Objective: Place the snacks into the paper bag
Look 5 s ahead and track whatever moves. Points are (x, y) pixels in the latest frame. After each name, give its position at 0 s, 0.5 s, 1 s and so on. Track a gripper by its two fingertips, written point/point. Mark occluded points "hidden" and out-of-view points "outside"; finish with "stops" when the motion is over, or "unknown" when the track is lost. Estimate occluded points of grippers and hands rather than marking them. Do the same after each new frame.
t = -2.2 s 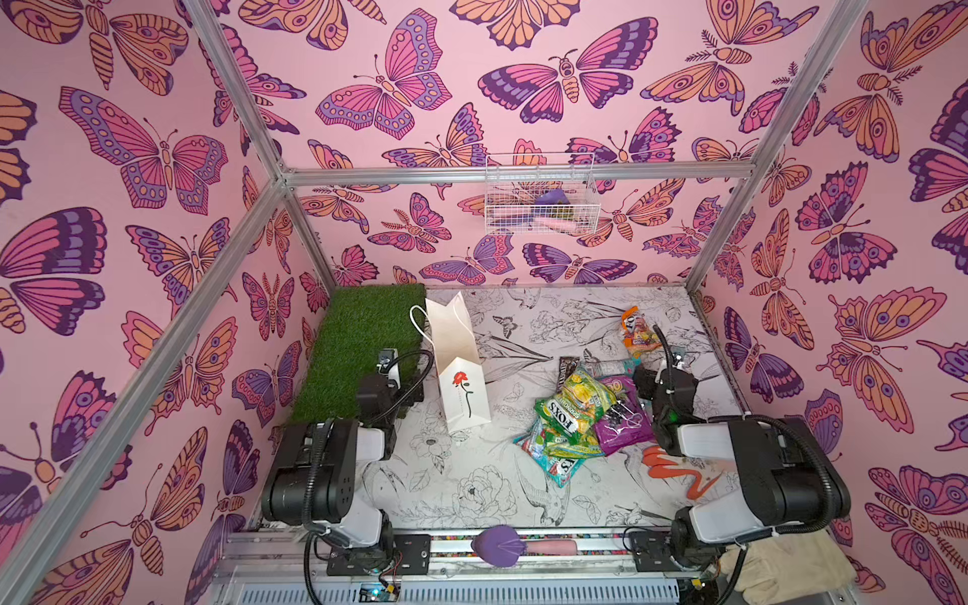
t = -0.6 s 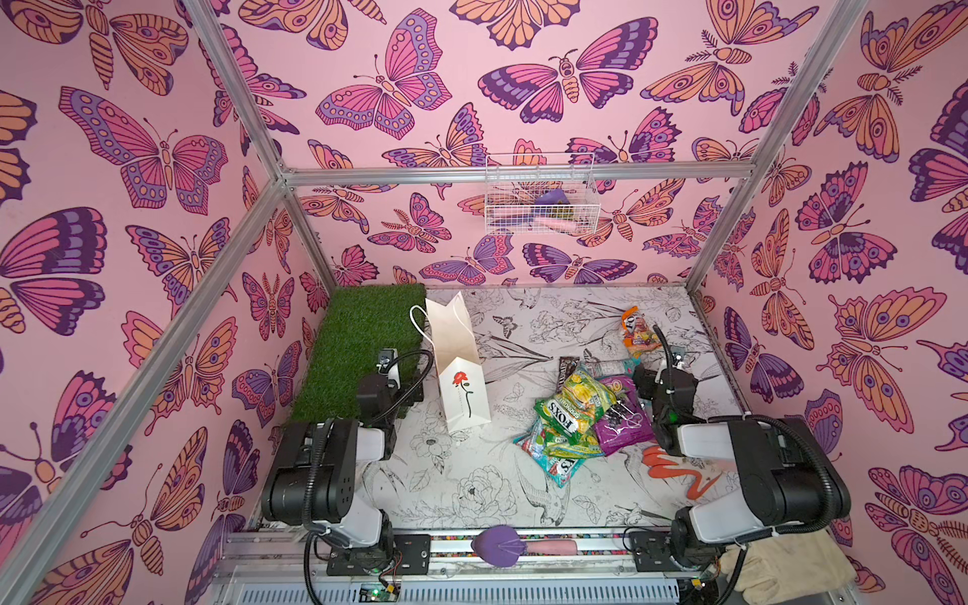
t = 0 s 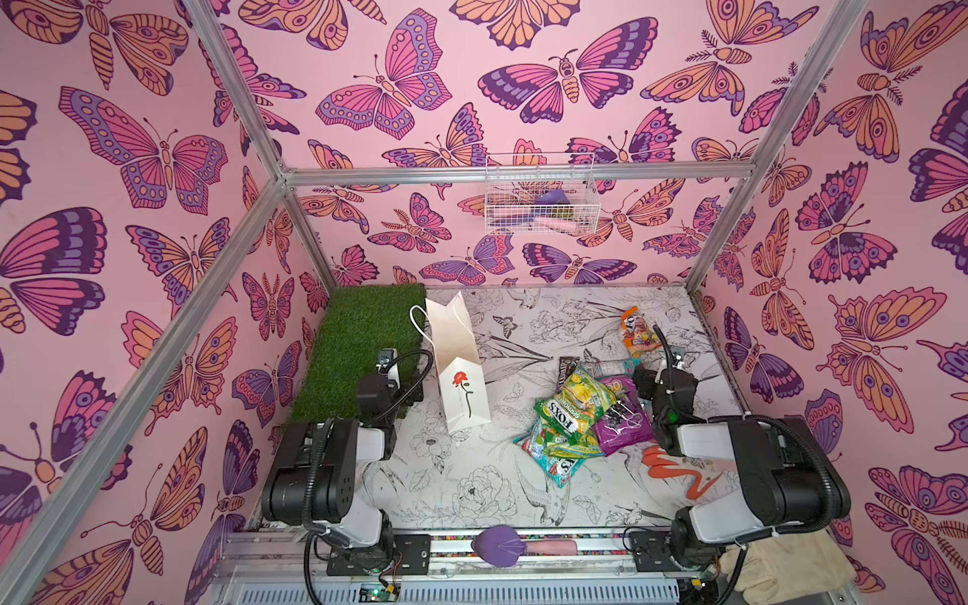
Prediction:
robot's left gripper: (383, 371)/(419, 372) (369, 358)/(408, 355) (354, 364)/(394, 348) (368, 374)/(408, 359) (388, 391)/(425, 378) (386, 396)/(424, 383) (383, 406)/(421, 394) stops
robot's right gripper: (640, 366)/(679, 374) (644, 363)/(684, 372) (666, 350)/(702, 371) (646, 368)/(680, 389) (627, 387)/(659, 407) (629, 389)/(662, 409) (622, 384)/(653, 404) (597, 401)/(629, 415) (588, 411)/(621, 425) (594, 419)/(631, 434) (586, 420)/(620, 436)

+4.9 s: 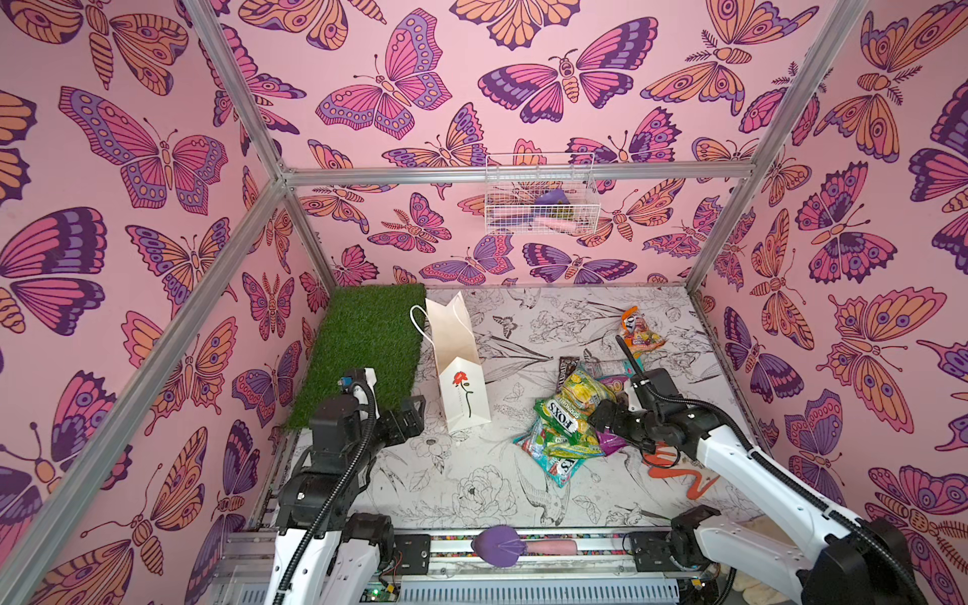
green and yellow candy packet: (576, 404) (576, 404) (576, 404) (574, 404) (573, 403) (572, 402) (572, 402) (569, 398) (563, 387) (546, 365) (526, 361)
robot's right gripper: (588, 420)/(622, 436) (578, 415)/(607, 433) (577, 407)/(601, 426) (572, 400)/(591, 417) (572, 397)/(587, 410) (574, 400)/(578, 403) (575, 402)/(578, 405) (571, 397)/(576, 399) (564, 385)/(568, 386) (547, 360)/(552, 359) (526, 359)/(532, 356)

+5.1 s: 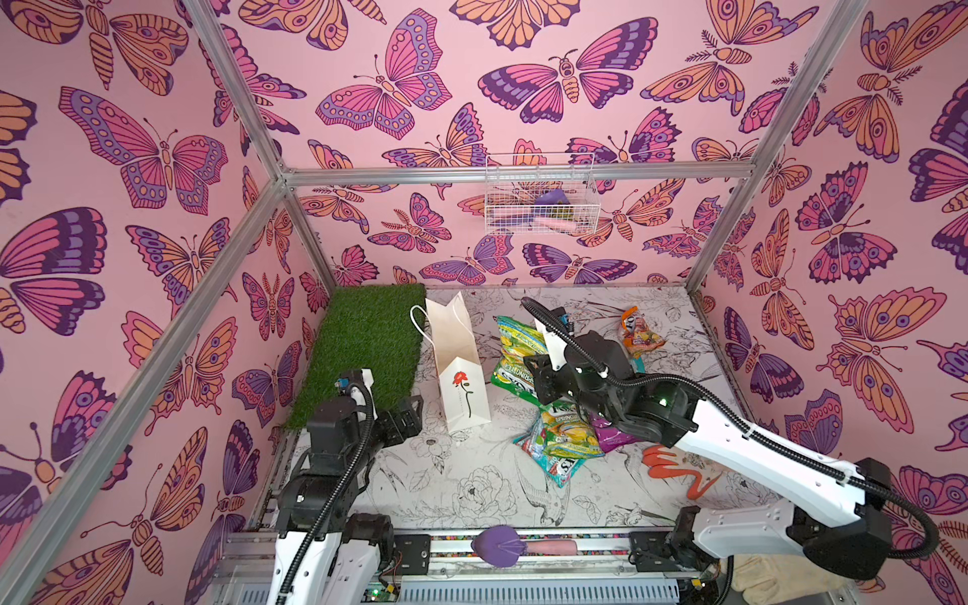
green and yellow candy packet: (523, 361) (518, 357) (492, 343) (466, 325) (450, 310) (439, 299) (436, 297) (436, 299) (437, 301) (437, 301) (440, 311)
robot's right gripper: (525, 359)/(531, 357) (520, 357)/(526, 354) (500, 346)/(507, 342) (470, 326)/(477, 322) (457, 312)/(464, 309) (447, 303)/(455, 300) (440, 302)/(447, 299) (432, 308)/(439, 305) (441, 302)/(448, 299) (440, 300)/(446, 298) (440, 308)/(446, 306)

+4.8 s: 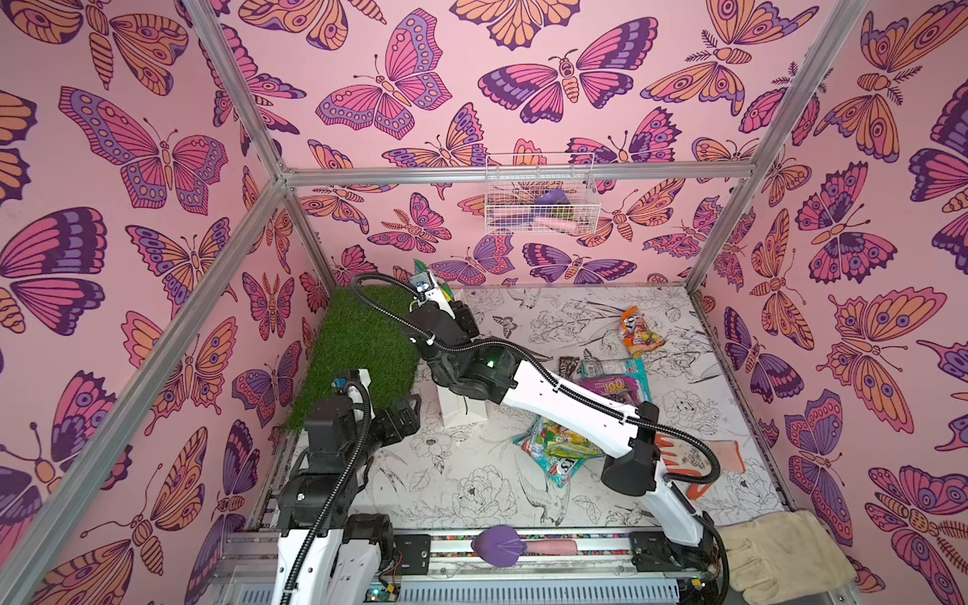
green and yellow candy packet: (437, 301) (443, 327) hidden hidden hidden hidden hidden hidden hidden (469, 368) (469, 368)
robot's right gripper: (439, 301)/(446, 298) (441, 318)/(447, 316) (442, 324)/(448, 321) (443, 323)/(452, 319) (445, 317)/(456, 312) (454, 314)/(468, 309) (455, 324)/(488, 311) (472, 333)/(515, 317) (497, 340)/(540, 327) (518, 360)/(561, 348) (534, 382)/(576, 372)

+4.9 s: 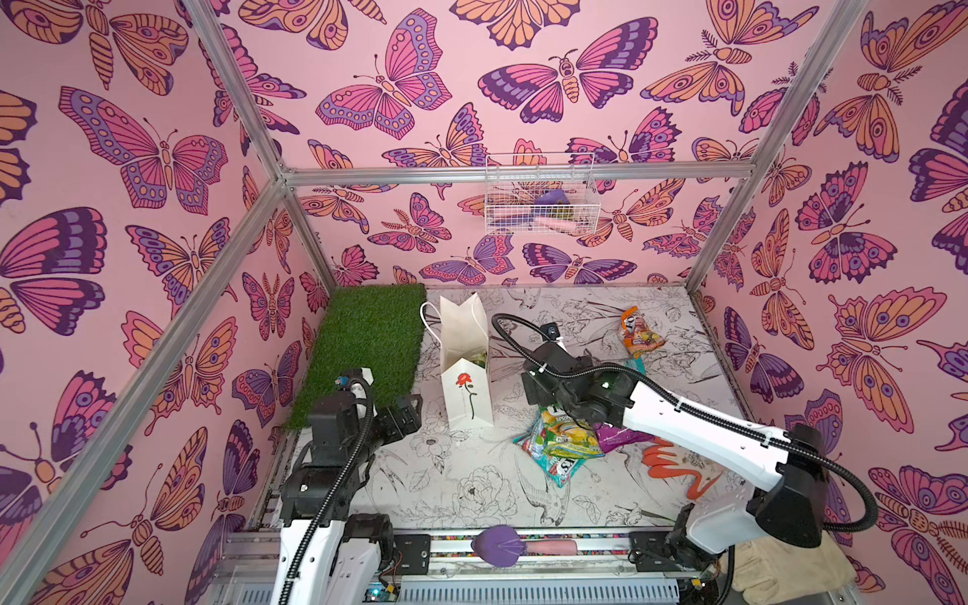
green and yellow candy packet: (570, 430) (570, 430) (570, 430) (570, 430) (570, 430) (570, 430) (568, 430) (566, 429) (566, 425) (564, 415) (564, 398)
robot's left gripper: (384, 411)/(420, 398) (385, 411)/(421, 398) (386, 411)/(422, 398) (386, 411)/(423, 398) (387, 411)/(423, 399) (387, 411)/(423, 399) (388, 411)/(423, 399) (401, 406)/(428, 400) (418, 405)/(443, 405) (430, 410)/(453, 416) (433, 412)/(456, 419)
robot's right gripper: (530, 378)/(573, 367) (538, 396)/(580, 386) (535, 412)/(575, 402) (540, 425)/(578, 415) (547, 436)/(585, 427) (551, 439)/(586, 433) (560, 438)/(579, 435) (566, 435)/(576, 433) (568, 429)/(575, 428) (566, 418)/(573, 417) (567, 404)/(574, 403)

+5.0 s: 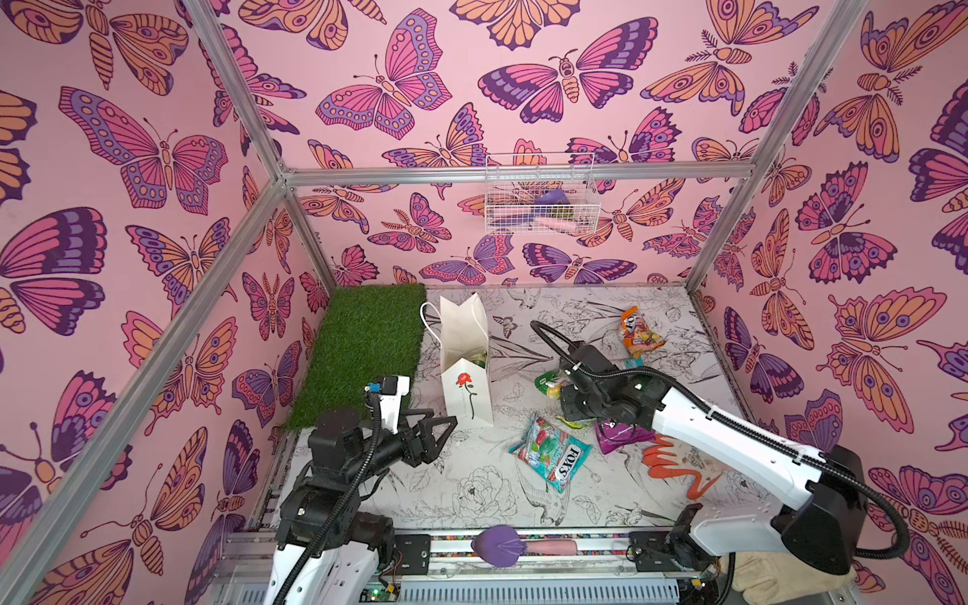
green and yellow candy packet: (564, 396) (561, 365) (554, 345) (535, 324) (501, 311) (480, 301) (464, 301) (457, 305) (453, 308) (453, 311) (455, 316)
robot's right gripper: (566, 402)/(573, 401) (564, 370)/(571, 368) (556, 348)/(563, 347) (536, 325)/(541, 324) (503, 310)/(508, 309) (481, 302)/(485, 301) (467, 303)/(471, 303) (458, 305)/(462, 305) (454, 310)/(458, 310) stops

